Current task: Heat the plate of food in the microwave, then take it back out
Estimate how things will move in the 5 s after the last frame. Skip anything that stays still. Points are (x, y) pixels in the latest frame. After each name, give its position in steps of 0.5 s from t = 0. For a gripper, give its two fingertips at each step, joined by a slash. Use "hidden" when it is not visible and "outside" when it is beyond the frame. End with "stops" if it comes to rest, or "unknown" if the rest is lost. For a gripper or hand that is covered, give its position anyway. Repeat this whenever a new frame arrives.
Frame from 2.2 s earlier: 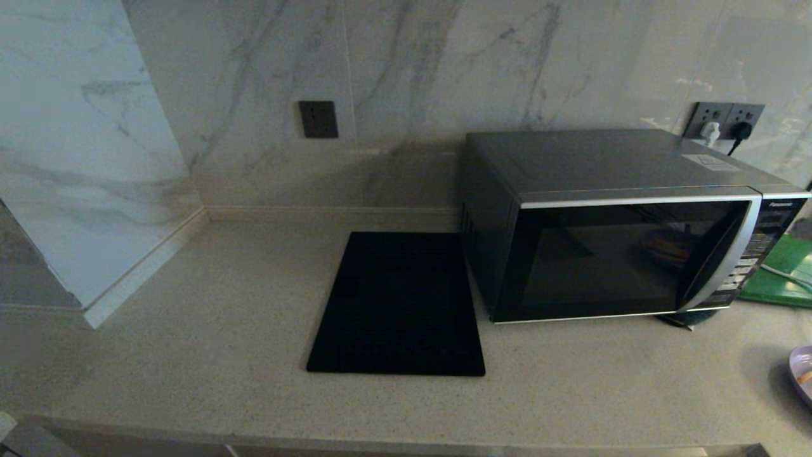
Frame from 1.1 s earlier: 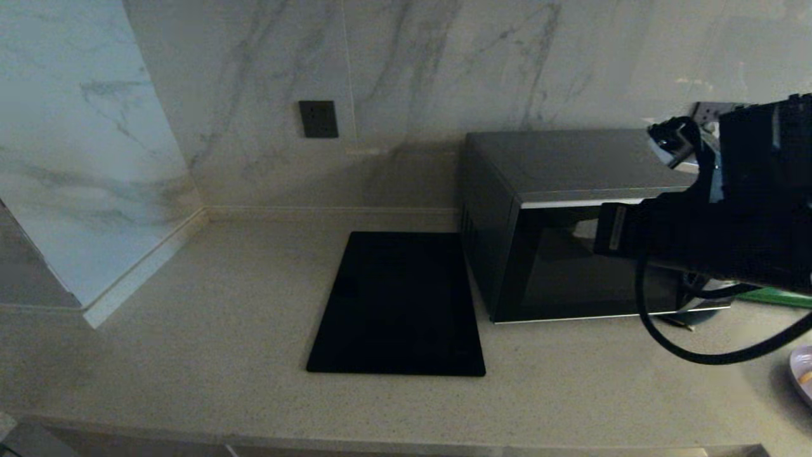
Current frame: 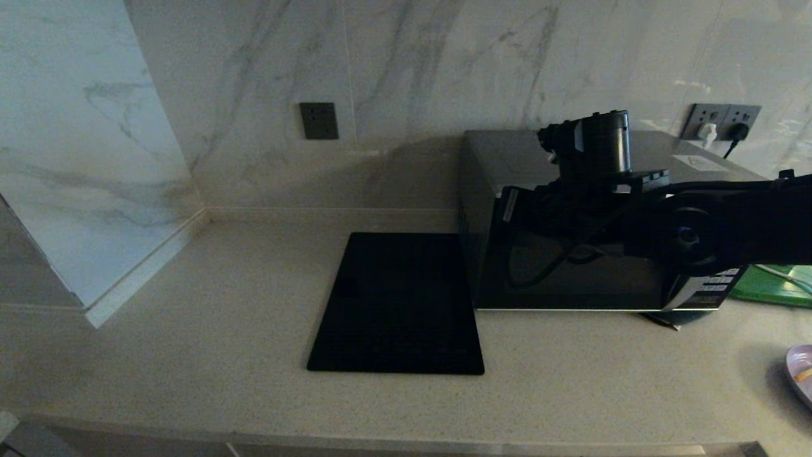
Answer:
robot's right gripper: (518, 193)/(519, 194) (523, 184)/(525, 185) (593, 172)/(595, 173) outside outside outside outside outside stops

